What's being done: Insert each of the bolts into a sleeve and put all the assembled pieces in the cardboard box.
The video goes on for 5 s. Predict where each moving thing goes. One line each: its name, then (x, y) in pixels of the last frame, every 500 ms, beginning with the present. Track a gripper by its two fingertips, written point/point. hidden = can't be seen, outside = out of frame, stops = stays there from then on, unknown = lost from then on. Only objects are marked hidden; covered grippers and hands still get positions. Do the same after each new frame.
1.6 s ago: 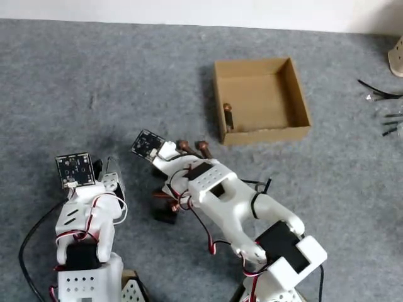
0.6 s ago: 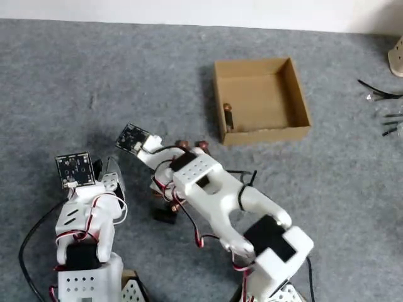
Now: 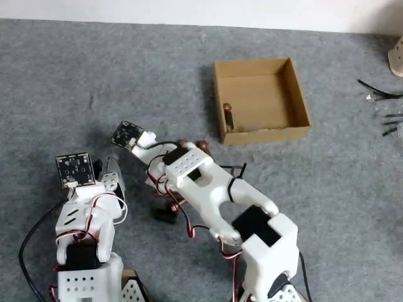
copper bolt: (174, 196) (174, 196) (174, 196) (174, 196) (174, 196) (174, 196) hidden hidden hidden hidden (191, 183)
left gripper: (103, 159)/(111, 157) (103, 163)/(112, 161) (104, 166)/(113, 165) (116, 171)/(121, 175) (144, 178)/(139, 193) (172, 185)/(157, 211) (181, 185)/(171, 210) (177, 188)/(173, 207) (176, 190)/(174, 203) (176, 189)/(176, 198) (177, 186)/(180, 194)
right gripper: (161, 177)/(164, 164) (177, 182)/(182, 170) (193, 188)/(200, 175) (208, 190)/(216, 178) (221, 187)/(229, 178) (234, 184)/(242, 177) stops

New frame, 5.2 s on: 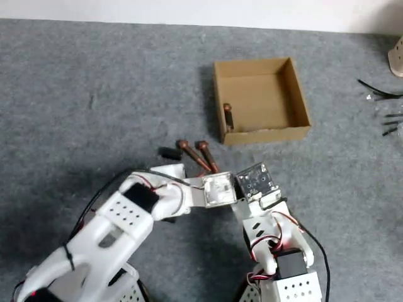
black sleeve: hidden hidden hidden hidden hidden hidden hidden (231, 177) (229, 171) (224, 171) (220, 172)
copper bolt: (191, 183) hidden (177, 172) hidden hidden hidden hidden hidden (177, 136) (163, 129) (149, 122)
black sleeve: (164, 216) (162, 222) stops
left gripper: (178, 185)/(182, 193) (173, 185)/(179, 192) (171, 172)/(180, 176) (161, 165)/(168, 172) (159, 165)/(166, 172) (161, 165)/(167, 172) (162, 164)/(169, 171) (170, 136)/(178, 141) (173, 136)/(183, 138) (158, 130)/(170, 130) (144, 123)/(158, 122)
right gripper: (234, 184)/(242, 177) (233, 184)/(242, 177) (232, 184)/(241, 177) (232, 184)/(241, 177) (232, 184)/(241, 177) (232, 184)/(241, 177) (232, 184)/(241, 177) (224, 179)/(237, 172) (221, 172)/(234, 165) (217, 172)/(229, 164) (212, 171)/(224, 163)

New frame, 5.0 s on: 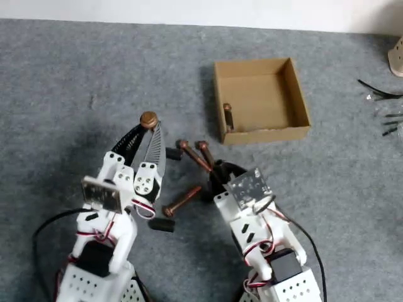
black sleeve: (220, 172) (206, 166) (203, 167) (209, 166) (210, 167) (208, 167) (208, 167) (208, 168) (209, 166) (210, 165) hidden
copper bolt: (149, 122) (156, 122) (188, 142) (190, 145) (190, 152) (189, 152) (193, 154) (201, 158) (205, 161) (210, 162) (216, 155)
left gripper: (144, 123)/(158, 122) (149, 121)/(161, 117) (179, 137)/(192, 136) (180, 140)/(193, 138) (183, 149)/(196, 147) (182, 150)/(196, 149) (187, 152)/(200, 150) (190, 153)/(208, 154) (177, 147)/(213, 158) (164, 142)/(210, 159) (147, 142)/(173, 151)
right gripper: (212, 171)/(224, 163) (196, 168)/(211, 156) (194, 171)/(209, 157) (199, 167)/(213, 154) (200, 171)/(217, 157) (199, 172)/(216, 157) (199, 172)/(216, 158) (200, 172)/(216, 158) (201, 170)/(215, 156) (204, 167)/(216, 153) (211, 156)/(222, 144)

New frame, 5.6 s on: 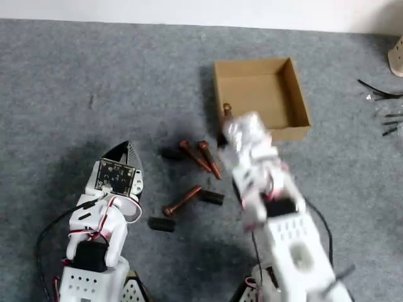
copper bolt: (224, 146) (252, 102) (257, 93) hidden hidden (256, 117) stops
right gripper: (219, 142)/(229, 135) (246, 108)/(258, 105) (246, 104)/(263, 102) (234, 112)/(261, 109) (220, 144)/(243, 136) (205, 183)/(222, 167) (199, 201)/(210, 182) (198, 209)/(208, 189) (198, 215)/(207, 195) (202, 211)/(211, 191) (206, 208)/(212, 191)

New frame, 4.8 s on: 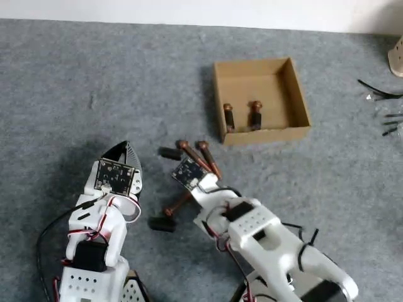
copper bolt: (181, 201) (181, 201) (183, 201) (183, 201) (183, 201) hidden hidden hidden hidden (127, 168) (127, 168)
left gripper: (124, 141)/(128, 141) (124, 141)/(128, 141) (127, 142)/(130, 143) (143, 155)/(148, 157) (168, 183)/(176, 193) (168, 197)/(179, 210) (163, 197)/(171, 207) (155, 194)/(161, 202) (138, 180)/(142, 188) (121, 166)/(124, 175) (113, 158)/(126, 152)
right gripper: (205, 209)/(212, 191) (207, 205)/(212, 191) (208, 203)/(213, 191) (210, 202)/(217, 191) (216, 202)/(224, 192) stops

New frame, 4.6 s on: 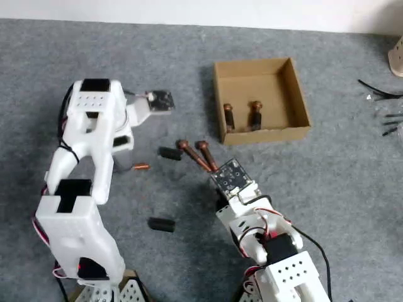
copper bolt: (127, 168) (127, 168) (127, 168) (127, 168) (125, 167) (114, 156) (102, 134) (87, 143) (90, 155) (120, 132) (141, 116)
left gripper: (118, 163)/(120, 172) (111, 157)/(128, 147) (114, 176)/(130, 157) (112, 177)/(126, 161) (109, 174)/(121, 161) (105, 153)/(114, 146) (95, 125)/(103, 121) (78, 132)/(89, 129) (83, 154)/(98, 152) (109, 132)/(123, 128) (124, 116)/(138, 110)
right gripper: (218, 202)/(226, 192) (218, 202)/(226, 192) (218, 202)/(226, 192) (218, 202)/(226, 192) (218, 202)/(226, 192) (218, 202)/(226, 192) (218, 202)/(226, 192) (217, 201)/(225, 191) (210, 196)/(221, 186) (201, 185)/(214, 173) (194, 172)/(209, 160)

